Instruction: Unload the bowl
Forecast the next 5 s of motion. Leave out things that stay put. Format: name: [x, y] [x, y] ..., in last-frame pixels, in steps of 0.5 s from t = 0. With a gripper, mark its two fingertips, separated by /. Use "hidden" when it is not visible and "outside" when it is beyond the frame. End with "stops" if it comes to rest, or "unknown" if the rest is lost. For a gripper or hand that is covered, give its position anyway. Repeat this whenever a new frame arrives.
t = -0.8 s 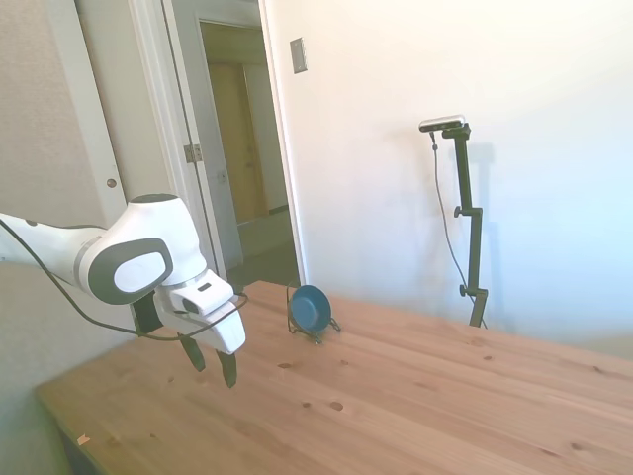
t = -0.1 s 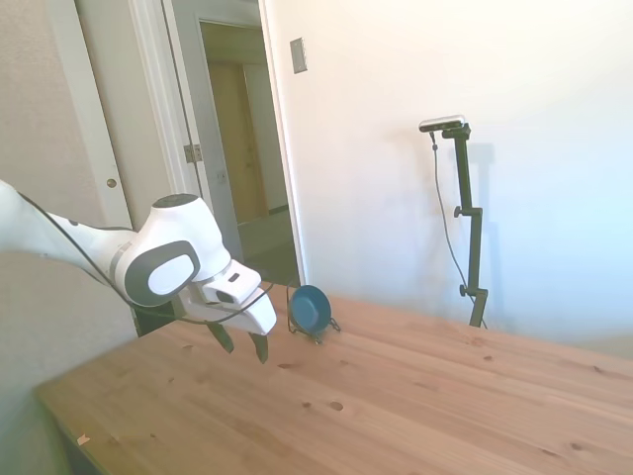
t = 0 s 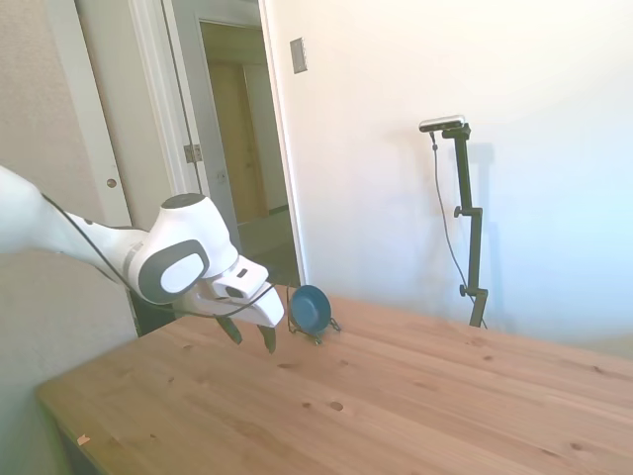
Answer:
blue bowl: [310, 309] [310, 309] [310, 309] [310, 309] [310, 309] [310, 309] [310, 309] [310, 309] [310, 306] [310, 299] [309, 289]
gripper: [272, 348]/[242, 340] [299, 315]/[271, 309] [302, 305]/[274, 302] [301, 306]/[272, 302] [305, 312]/[274, 308] [302, 311]/[272, 307] [298, 310]/[276, 306] [294, 307]/[286, 306] [289, 305]/[289, 305] [290, 294]/[290, 294] [287, 284]/[287, 284]

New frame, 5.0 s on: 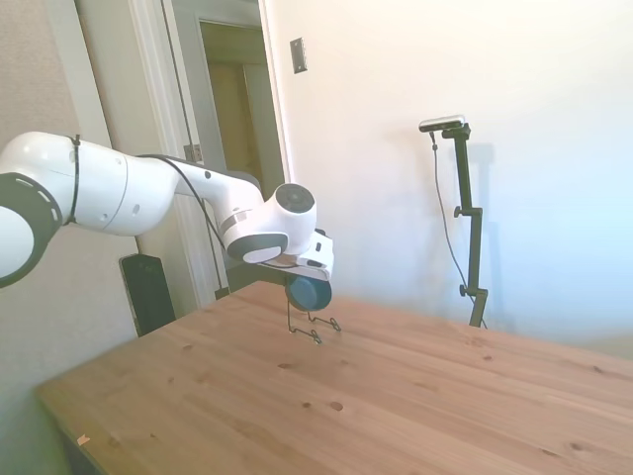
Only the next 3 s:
blue bowl: [309, 289] [291, 320] [284, 367] [274, 397] [271, 398] stops
gripper: [287, 284]/[287, 284] [265, 314]/[265, 314] [265, 364]/[265, 364] [252, 394]/[252, 394] [251, 395]/[251, 395] [254, 398]/[244, 397] [261, 380]/[240, 377]

